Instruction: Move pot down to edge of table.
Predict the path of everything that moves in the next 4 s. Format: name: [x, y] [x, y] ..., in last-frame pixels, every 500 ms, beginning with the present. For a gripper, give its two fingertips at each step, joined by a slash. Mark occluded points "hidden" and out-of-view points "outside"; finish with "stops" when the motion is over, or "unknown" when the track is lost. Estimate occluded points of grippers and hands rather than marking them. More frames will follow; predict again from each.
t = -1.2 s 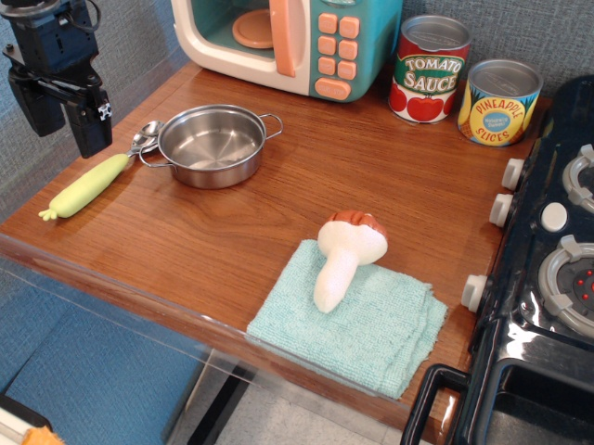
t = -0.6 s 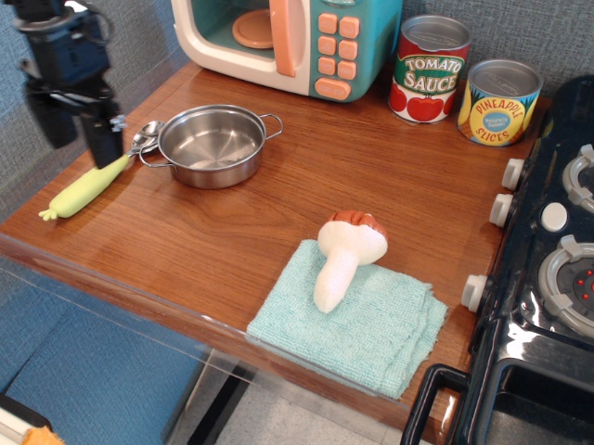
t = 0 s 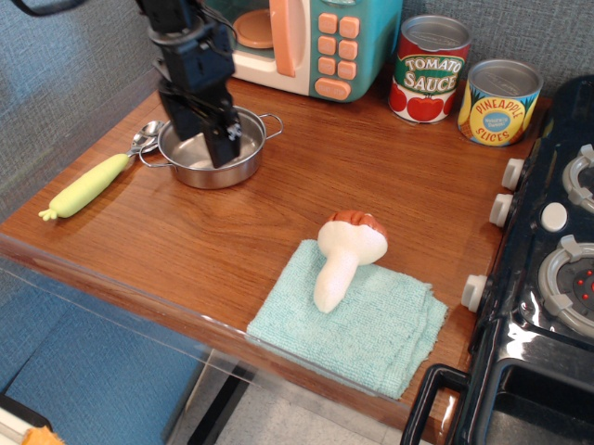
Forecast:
small steel pot: [213, 146] [209, 146] [194, 146] [169, 97] [152, 151] [141, 219] [136, 220] [129, 217] [129, 217]
black robot gripper: [187, 135]/[226, 163] [205, 161]/[235, 185] [207, 177]/[220, 189] [188, 116]/[201, 128] [172, 173]/[183, 186] [160, 246]/[171, 260] [137, 232]/[165, 254] [107, 204]/[152, 235] [84, 172]/[134, 207]

